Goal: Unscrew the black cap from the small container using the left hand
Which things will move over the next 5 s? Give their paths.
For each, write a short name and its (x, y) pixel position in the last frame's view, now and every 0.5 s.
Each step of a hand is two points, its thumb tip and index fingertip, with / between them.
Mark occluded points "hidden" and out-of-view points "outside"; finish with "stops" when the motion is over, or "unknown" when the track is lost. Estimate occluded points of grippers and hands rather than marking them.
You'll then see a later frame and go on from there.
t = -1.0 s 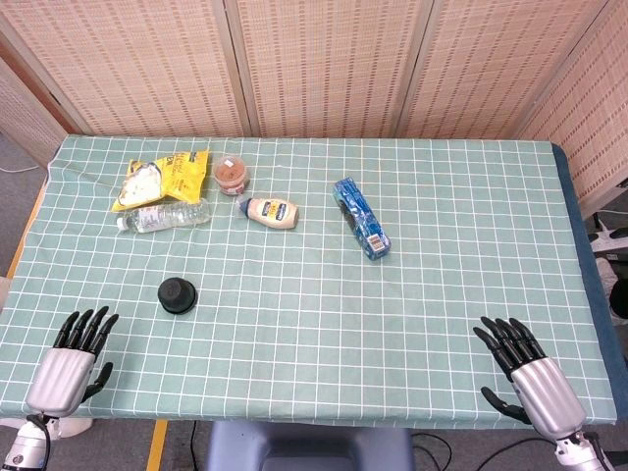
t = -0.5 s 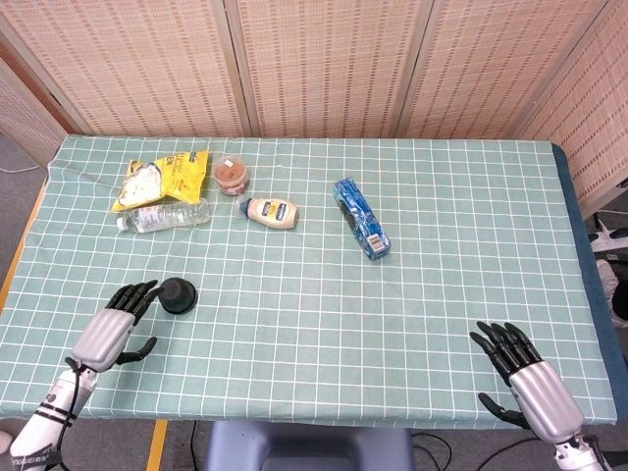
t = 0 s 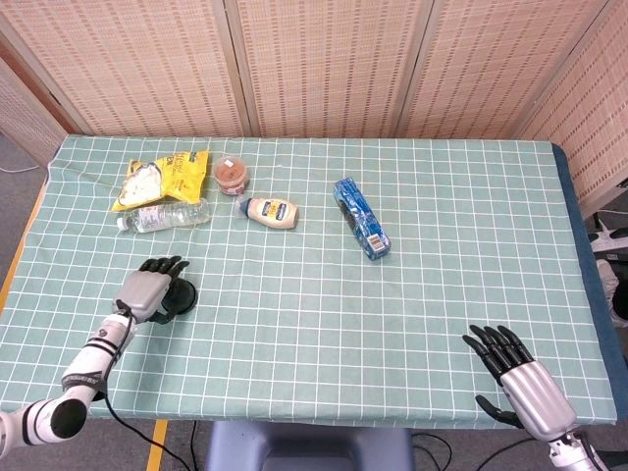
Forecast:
black cup-shaped cap: (177, 294) (177, 294) (174, 296) (168, 299) (162, 303) (168, 303) (182, 293) (200, 262) (184, 263) (160, 290) (104, 287)
black round base with dice: (180, 297) (180, 297) (177, 299) (171, 303) (165, 308) (172, 309) (188, 299) (217, 263) (201, 266) (172, 295) (108, 292)
left robot hand: (174, 313)/(188, 262) (187, 317)/(206, 269) (179, 320)/(194, 280) (174, 320)/(185, 289) (168, 323)/(181, 293) (178, 318)/(188, 291) (191, 308)/(203, 282) (205, 264)/(215, 241) (185, 264)/(202, 242) (167, 298)/(180, 276) (118, 303)/(124, 279)

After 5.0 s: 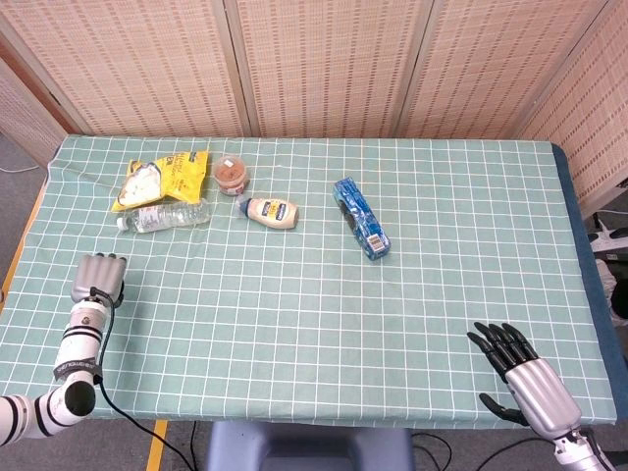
black cup-shaped cap: (104, 287) (147, 301) (167, 299) (170, 299) (166, 301) (166, 301) (166, 301) (167, 299) (146, 290) (120, 294) (121, 294)
black round base with dice: (108, 292) (151, 306) (172, 304) stops
left robot hand: (118, 303)/(124, 279) (156, 317)/(166, 289) (177, 313)/(186, 287) (177, 317)/(190, 287) (168, 321)/(189, 271) (169, 319)/(191, 267) (163, 317)/(177, 284) (166, 315)/(180, 285) (145, 308)/(159, 272) (117, 313)/(131, 270) (114, 328)/(121, 273)

